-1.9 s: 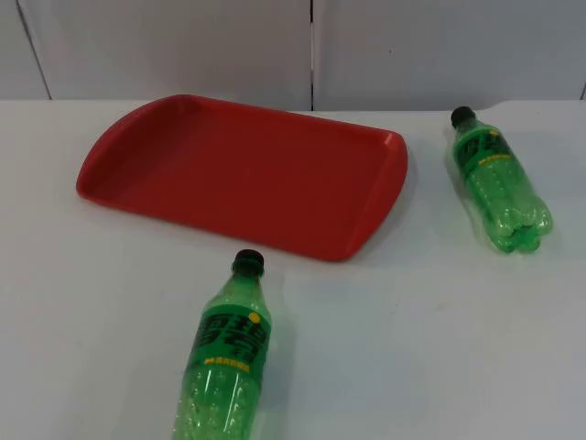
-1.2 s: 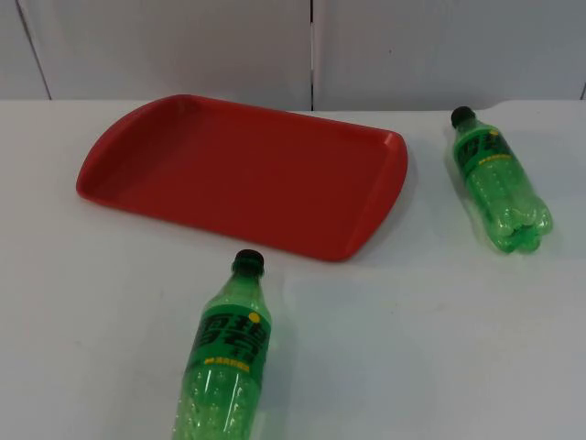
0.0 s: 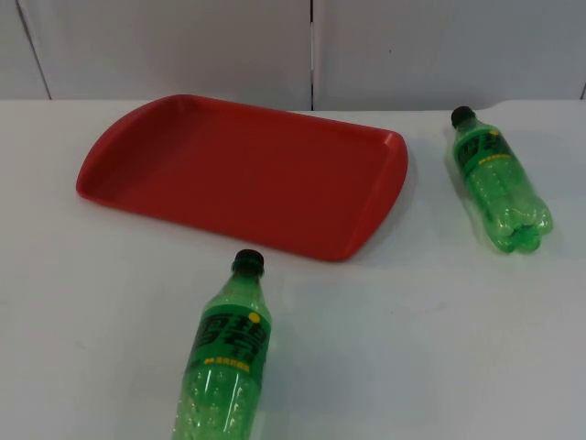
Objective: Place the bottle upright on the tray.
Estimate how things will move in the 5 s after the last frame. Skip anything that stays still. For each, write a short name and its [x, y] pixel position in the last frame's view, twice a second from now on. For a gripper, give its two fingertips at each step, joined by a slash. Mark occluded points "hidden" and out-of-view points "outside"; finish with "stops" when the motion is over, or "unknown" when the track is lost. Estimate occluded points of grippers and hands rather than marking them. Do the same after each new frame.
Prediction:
green Sprite bottle: [225, 365] [225, 365] [225, 365] [225, 365] [225, 365] [225, 365] [225, 365] [222, 359] [219, 352] [215, 345] [226, 116]
robot's left gripper: outside outside outside/[28, 119] [55, 175]/[161, 173] [126, 257]/[231, 259] [175, 266]/[275, 271] [192, 328]/[285, 334] [207, 347]/[295, 352] [216, 354]/[272, 358] [218, 352]/[269, 357] [253, 81]/[308, 83]

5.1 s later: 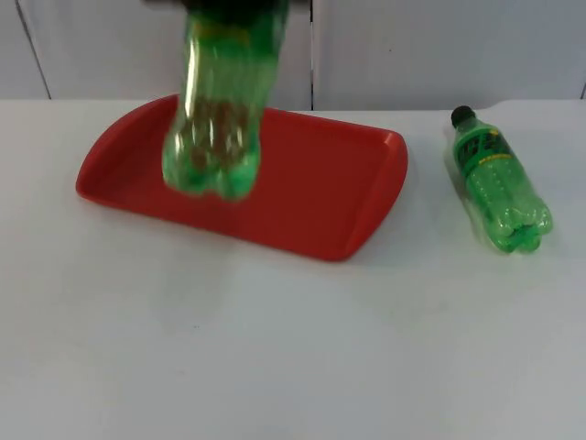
green Sprite bottle: [229, 60] [103, 4] [66, 4] [116, 2] [135, 9] [156, 30] [177, 50] [197, 86] [204, 89] stops
robot's left gripper: [250, 15]/[308, 16] outside outside outside outside outside outside [191, 40]/[227, 49] [202, 47]/[238, 59] [203, 50]/[239, 62] [202, 58]/[244, 70]

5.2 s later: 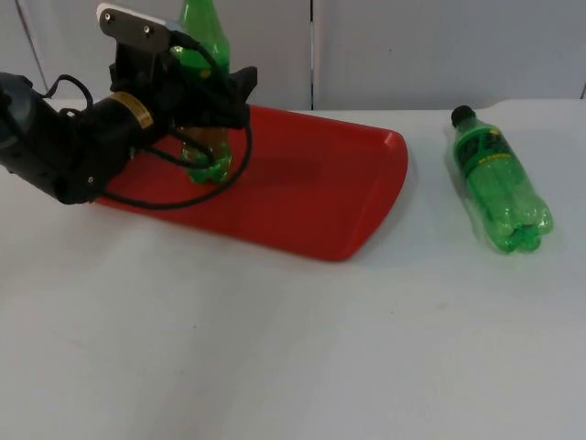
robot's left gripper: [204, 59]/[248, 73] [183, 63]/[243, 81] [166, 82]/[229, 98] [129, 56]/[201, 67] outside outside outside outside outside outside outside

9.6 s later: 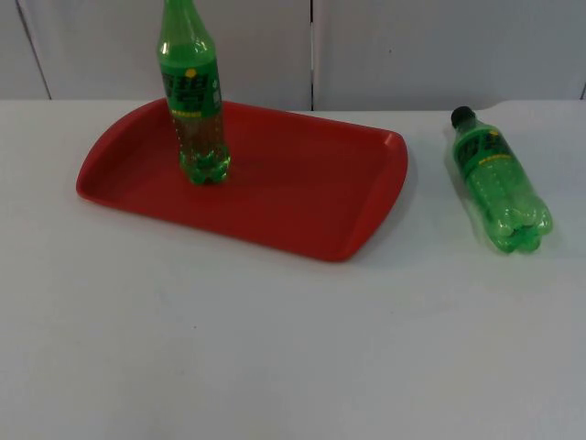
green Sprite bottle: [499, 181] [499, 181] [499, 181] [499, 181] [499, 181] [499, 181] [500, 176] [510, 144] [520, 111] hidden hidden
robot's right gripper: outside outside outside [577, 72]/outside [489, 123]/[556, 126] [453, 166]/[515, 169] [447, 170]/[508, 178] [462, 175]/[495, 179] [466, 146]/[497, 150] [526, 51]/[563, 50] outside

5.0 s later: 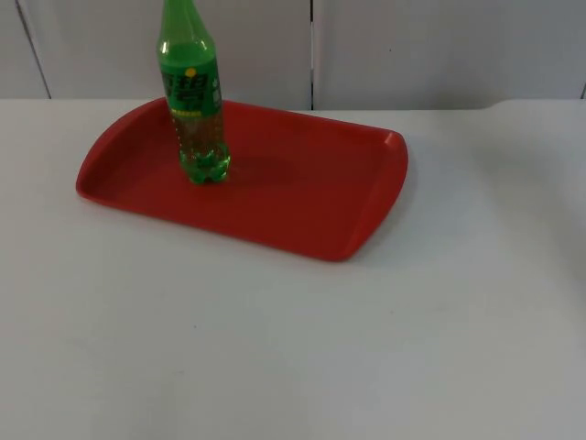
green Sprite bottle: hidden hidden [549, 14] [497, 14] [431, 21] [385, 28] [359, 33] [343, 44] [334, 59] [328, 70] [327, 74]
robot's right gripper: outside outside outside outside outside outside outside [302, 26]/[336, 19] [295, 54]/[328, 48] [304, 55]/[337, 51] [301, 69]/[332, 63]

